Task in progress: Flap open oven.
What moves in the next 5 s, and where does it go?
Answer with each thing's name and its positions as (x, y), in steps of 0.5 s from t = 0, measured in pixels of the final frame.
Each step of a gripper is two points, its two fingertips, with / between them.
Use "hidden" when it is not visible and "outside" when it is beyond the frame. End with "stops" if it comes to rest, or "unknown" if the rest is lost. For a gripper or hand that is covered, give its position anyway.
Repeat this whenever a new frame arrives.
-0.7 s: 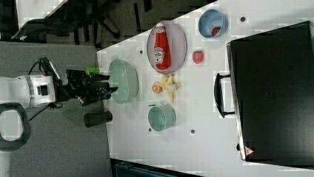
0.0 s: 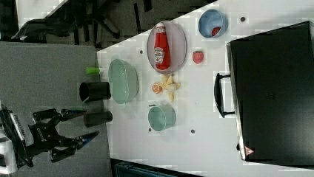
oven door with black handle: (232, 94) (232, 94) (232, 94) (232, 94) (232, 94) (232, 94) (232, 94) (230, 94) (226, 94) (222, 93) (221, 93)
black robot gripper: (87, 112)/(99, 132) (108, 115)/(113, 125) (142, 114)/(143, 118) (186, 110)/(186, 113) (212, 104)/(210, 106) (227, 99)/(224, 101) (231, 98)/(229, 100) (229, 96)/(227, 98) (221, 96)/(218, 98) (214, 98)/(213, 100) (198, 94)/(198, 96)

